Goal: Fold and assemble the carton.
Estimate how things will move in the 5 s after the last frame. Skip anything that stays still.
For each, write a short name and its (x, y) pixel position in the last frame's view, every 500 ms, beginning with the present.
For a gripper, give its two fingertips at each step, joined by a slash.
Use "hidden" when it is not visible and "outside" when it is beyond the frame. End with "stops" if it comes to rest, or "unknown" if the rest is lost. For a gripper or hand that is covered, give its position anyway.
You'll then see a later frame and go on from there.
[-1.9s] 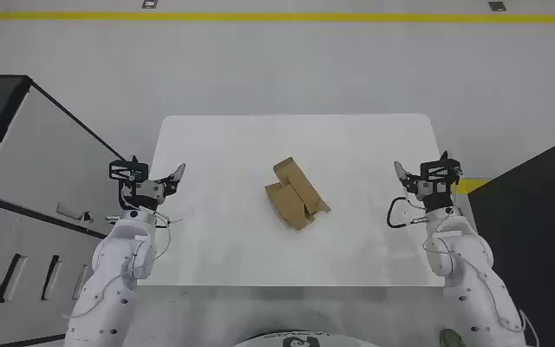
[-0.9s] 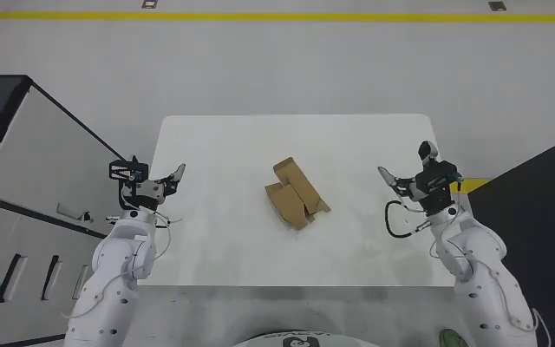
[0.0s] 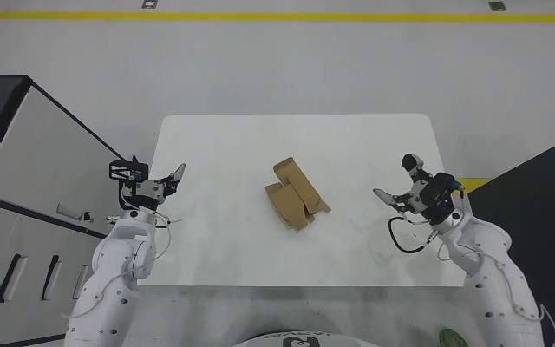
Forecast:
robot's left gripper: (134, 158)/(189, 167) (154, 159)/(207, 173) (200, 170)/(246, 196) (249, 175)/(287, 213) (261, 182)/(290, 220) (293, 201)/(308, 238) (307, 211)/(312, 245) (310, 209)/(313, 240) (310, 212)/(310, 233) (306, 213)/(306, 228) (304, 211)/(303, 230)

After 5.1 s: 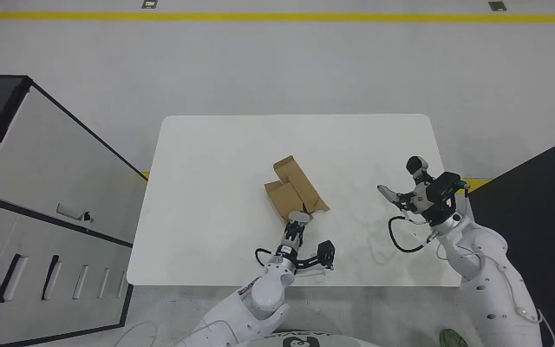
brown cardboard carton: (295, 193) (295, 190) (298, 190) (303, 194) (306, 195) (310, 200) (314, 206) (317, 212) (328, 216) (336, 212) (338, 223)
robot's left gripper: (302, 211)/(302, 226) (301, 214)/(301, 215) (301, 203)/(301, 203) (304, 204)/(304, 205) (307, 206)/(307, 206) (307, 209)/(307, 209) (302, 220)/(302, 220) (305, 223)/(305, 223) (312, 221)/(312, 221) (318, 213)/(318, 214) (314, 226)/(314, 226)
robot's right gripper: (375, 189)/(412, 158) (375, 189)/(412, 158) (375, 189)/(412, 158) (375, 189)/(412, 158) (375, 205)/(406, 161) (373, 211)/(399, 165) (378, 208)/(401, 154) (373, 212)/(394, 157) (381, 211)/(396, 158) (385, 204)/(400, 153) (381, 209)/(393, 164)

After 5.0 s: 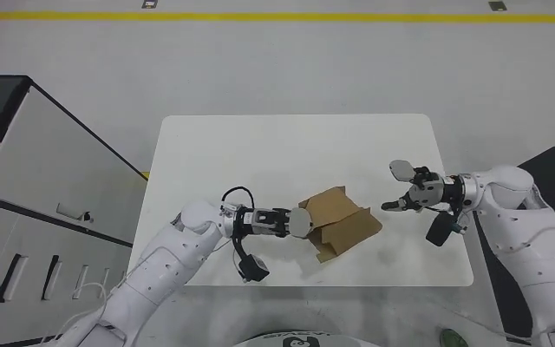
brown cardboard carton: (338, 223) (338, 226) (339, 229) (342, 231) (343, 229) (345, 231) (347, 232) (350, 231) (351, 227) (352, 216) (354, 209)
robot's left gripper: (314, 226)/(314, 226) (314, 228)/(314, 228) (312, 229)/(312, 230) (314, 231)/(314, 232) (316, 230)/(316, 231) (316, 232)/(316, 232) (318, 236)/(318, 236) (319, 234)/(319, 236) (295, 207)/(311, 228) (293, 202)/(310, 223) (293, 202)/(310, 223)
robot's right gripper: (381, 209)/(393, 164) (363, 212)/(373, 170) (357, 212)/(365, 176) (351, 214)/(356, 186) (346, 216)/(350, 195) (345, 217)/(348, 200) (345, 217)/(348, 204) (348, 212)/(348, 212) (350, 211)/(350, 211) (354, 202)/(354, 202) (357, 199)/(357, 199)

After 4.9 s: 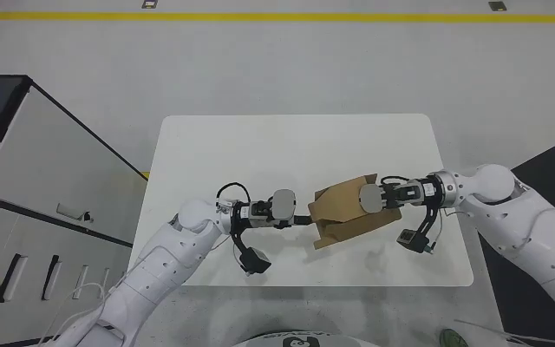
brown cardboard carton: (354, 211) (355, 203) (354, 199) (349, 200) (350, 206) (351, 213) (351, 218) (347, 222) (347, 219) (348, 214) (349, 209)
robot's left gripper: (293, 202)/(310, 223) (290, 198)/(309, 218) (294, 199)/(310, 219) (302, 206)/(316, 225) (301, 203)/(314, 219) (297, 203)/(313, 218) (298, 209)/(317, 222) (311, 214)/(328, 226) (322, 211)/(335, 222) (308, 206)/(320, 216) (310, 212)/(323, 222)
robot's right gripper: (357, 199)/(357, 199) (358, 193)/(358, 193) (358, 189)/(358, 189) (354, 191)/(354, 191) (352, 200)/(352, 200) (353, 203)/(353, 203) (351, 209)/(351, 209) (345, 213)/(345, 213) (343, 213)/(344, 213) (350, 205)/(350, 204) (354, 200)/(354, 200)

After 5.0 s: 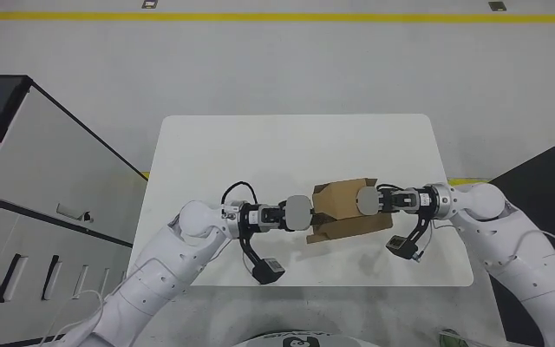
brown cardboard carton: (349, 209) (348, 207) (343, 204) (343, 204) (349, 200) (350, 195) (350, 193) (349, 193) (347, 197) (346, 200) (340, 204)
robot's left gripper: (310, 212)/(323, 222) (316, 217)/(328, 227) (323, 220)/(333, 231) (325, 216)/(334, 226) (303, 197)/(315, 207) (289, 195)/(303, 206) (298, 212)/(311, 225) (306, 216)/(321, 229) (308, 219)/(322, 231) stops
robot's right gripper: (354, 200)/(354, 200) (352, 197)/(353, 197) (347, 194)/(347, 194) (345, 194)/(345, 194) (354, 190)/(354, 190) (360, 183)/(360, 183) (363, 180)/(363, 180) (359, 187)/(360, 187) (358, 197)/(358, 197) (360, 198)/(360, 198) (355, 203)/(355, 202)

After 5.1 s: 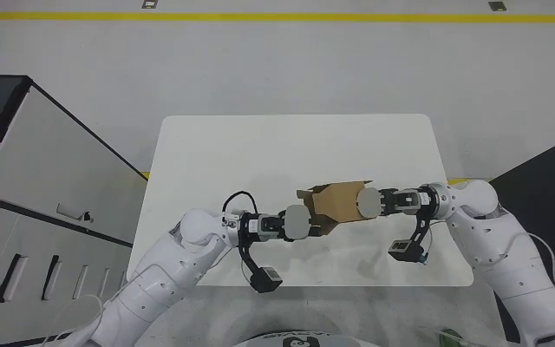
brown cardboard carton: (338, 205) (344, 199) (345, 203) (345, 207) (345, 212) (343, 220) (344, 220) (342, 221) (341, 221) (342, 217) (348, 207)
robot's right gripper: (354, 203)/(354, 203) (359, 195)/(359, 195) (361, 192)/(361, 192) (357, 197)/(357, 197) (352, 203)/(352, 203) (350, 214)/(351, 214) (351, 213)/(351, 213) (348, 214)/(348, 214) (348, 213)/(348, 212) (345, 214)/(346, 213) (354, 206)/(355, 206)

